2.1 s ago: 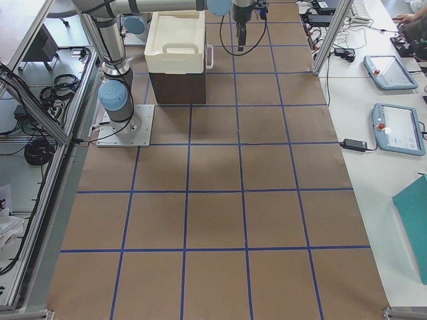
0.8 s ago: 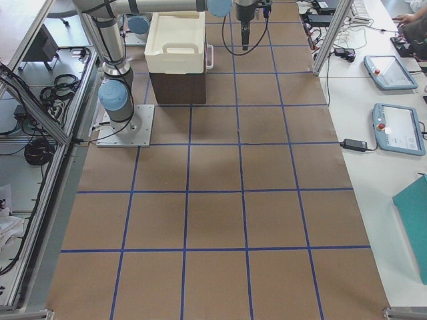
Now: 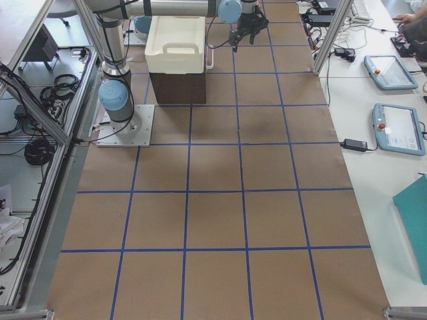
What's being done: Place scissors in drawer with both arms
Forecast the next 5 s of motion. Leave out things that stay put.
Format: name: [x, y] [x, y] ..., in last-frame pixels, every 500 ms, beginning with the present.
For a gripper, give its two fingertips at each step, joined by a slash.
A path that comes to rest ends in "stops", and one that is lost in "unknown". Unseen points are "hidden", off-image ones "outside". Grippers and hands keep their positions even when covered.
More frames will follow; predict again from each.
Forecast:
robot's left gripper: [226, 9]/[227, 16] [239, 5]/[236, 11] [252, 2]/[244, 8] [261, 6]/[249, 9] [262, 9]/[250, 11] [261, 10]/[249, 11] [261, 9]/[249, 10] [261, 10]/[249, 11] stops
robot's right gripper: [250, 44]/[235, 52] [243, 50]/[227, 52] [235, 53]/[219, 51] [231, 56]/[215, 53] [227, 57]/[211, 53] [226, 59]/[211, 54] [224, 60]/[209, 55] [222, 62]/[208, 57] [222, 63]/[208, 58] stops

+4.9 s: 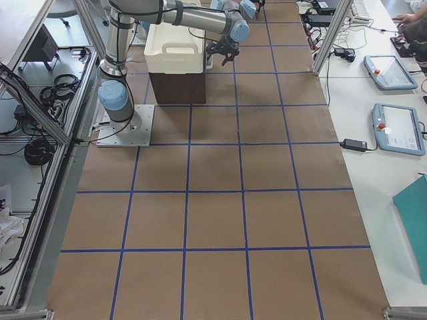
wooden drawer with white handle: [191, 59] [194, 59] [197, 59] [200, 59] [204, 60] [208, 60] [211, 60] [214, 60] [217, 61] [219, 61] [221, 61]
robot's left gripper: [259, 13]/[250, 13] [257, 14]/[252, 14] [257, 12]/[252, 13] [254, 8]/[250, 8] [252, 1]/[247, 1] outside outside outside outside stops
robot's right gripper: [221, 65]/[207, 60] [227, 65]/[212, 61] [231, 62]/[216, 59] [236, 59]/[221, 58] [240, 58]/[226, 59] [244, 58]/[230, 59] [247, 58]/[232, 59] [249, 58]/[235, 59] [251, 59]/[237, 60] [254, 58]/[240, 60] [255, 58]/[241, 60]

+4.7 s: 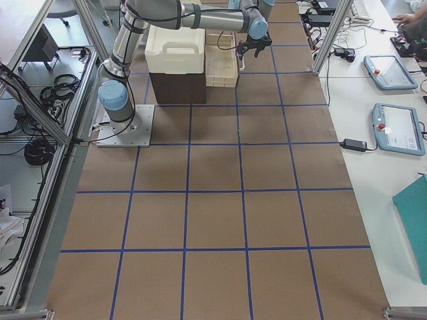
robot's left gripper: outside outside outside outside outside [224, 0]/outside [229, 22]/[222, 22] [230, 45]/[224, 44] [226, 57]/[220, 56] [224, 60]/[217, 59] [229, 56]/[213, 54]
robot's right gripper: [255, 58]/[241, 60] [256, 59]/[243, 62] [259, 59]/[245, 61] [260, 57]/[246, 59] [260, 44]/[246, 49] [262, 40]/[253, 50] [262, 41]/[259, 53] [257, 39]/[259, 51] [254, 40]/[257, 53] [253, 39]/[257, 52] [250, 39]/[253, 52]

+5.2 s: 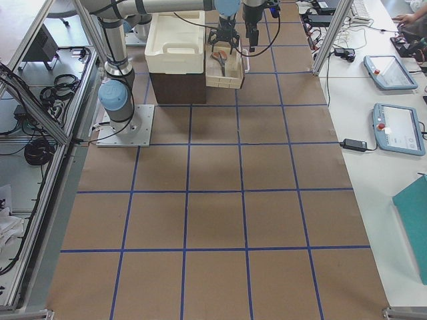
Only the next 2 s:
robot's left gripper: [230, 53]/[213, 51] [234, 33]/[219, 37] [237, 2]/[227, 10] outside outside

